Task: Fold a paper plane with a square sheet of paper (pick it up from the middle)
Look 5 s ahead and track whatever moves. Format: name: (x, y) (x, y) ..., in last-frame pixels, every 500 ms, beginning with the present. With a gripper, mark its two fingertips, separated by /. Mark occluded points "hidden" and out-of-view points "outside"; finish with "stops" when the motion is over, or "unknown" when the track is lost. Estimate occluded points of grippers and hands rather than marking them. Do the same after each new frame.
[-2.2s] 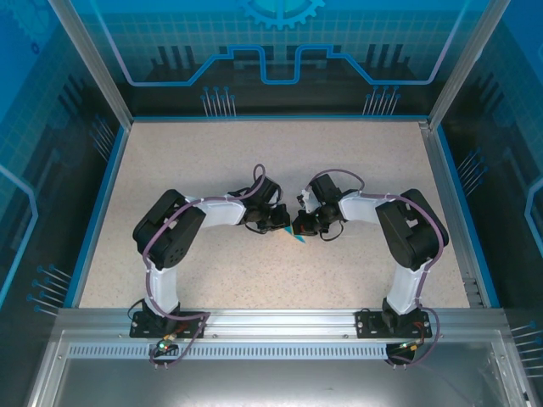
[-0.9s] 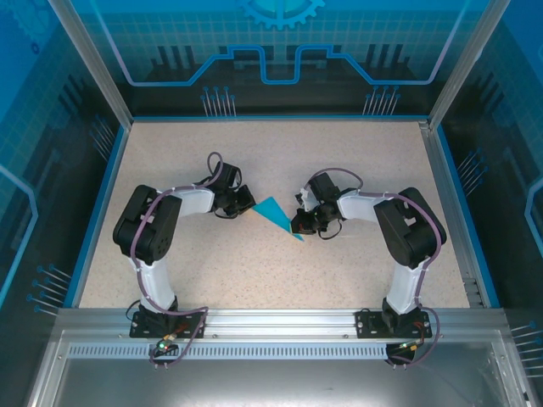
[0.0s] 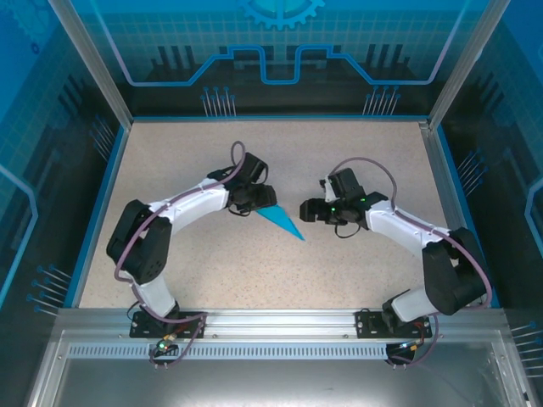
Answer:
blue paper plane: (277, 216) (277, 216) (277, 216) (277, 216) (277, 216) (277, 216) (275, 214) (298, 213) (299, 217) (294, 223) (289, 227)
robot's left gripper: (254, 205)/(270, 201) (265, 211)/(286, 211) (264, 214)/(282, 214) (268, 211)/(289, 211) (267, 215)/(281, 215) (270, 214)/(277, 213) (272, 210)/(272, 210) (290, 202)/(291, 202) (295, 212)/(295, 211) (284, 221)/(284, 220) (277, 222)/(277, 222)
robot's right gripper: (303, 214)/(323, 216) (328, 217)/(353, 222) (329, 218)/(354, 223) (329, 220)/(354, 225) (329, 220)/(354, 225) (329, 221)/(354, 226) (329, 221)/(354, 226) (328, 213)/(353, 218) (316, 219)/(332, 224) (290, 221)/(305, 226) (284, 220)/(299, 225)

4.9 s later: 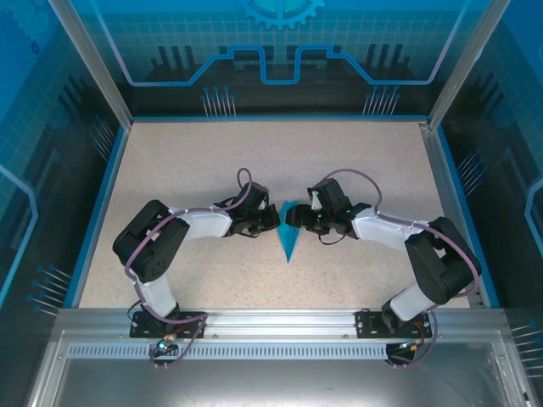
robot's left gripper: (277, 222)/(277, 222) (276, 222)/(276, 222) (275, 222)/(275, 222) (272, 223)/(272, 223) (270, 223)/(270, 223) (270, 224)/(270, 224) (271, 222)/(272, 222) (270, 223)/(270, 223) (261, 218)/(266, 215) (232, 220)/(251, 209) (221, 225)/(246, 211)
robot's right gripper: (287, 220)/(303, 224) (282, 222)/(296, 225) (278, 221)/(293, 223) (282, 226)/(299, 229) (278, 227)/(294, 230) (275, 232)/(291, 235) (276, 239)/(290, 240) (276, 234)/(286, 235) (284, 232)/(287, 232) stops

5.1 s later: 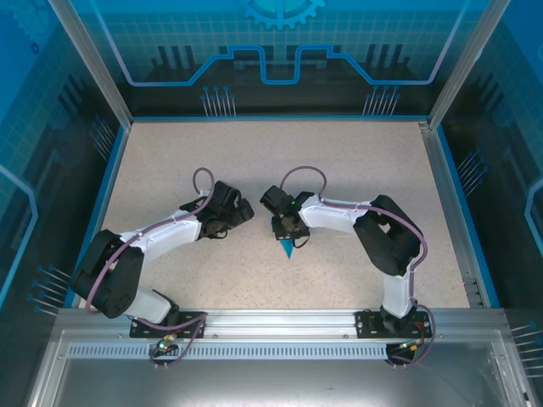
blue paper plane: (284, 226) (283, 213) (286, 195) (288, 186) stops
robot's left gripper: (220, 225)/(245, 212) (215, 227)/(240, 213) (211, 229)/(236, 215) (211, 229)/(236, 215) (210, 229)/(236, 216) (205, 214)/(232, 200) (163, 200)/(191, 186) (152, 211)/(181, 201) (168, 194)/(195, 190) (175, 194)/(202, 192) (178, 190)/(206, 190)
robot's right gripper: (285, 234)/(289, 233) (285, 225)/(287, 225) (291, 188)/(292, 188) (291, 196)/(294, 196) (289, 196)/(295, 196) (284, 164)/(309, 164) (376, 173)/(409, 184) (380, 206)/(411, 214) (364, 193)/(395, 195) (356, 194)/(385, 193) (355, 190)/(385, 189)

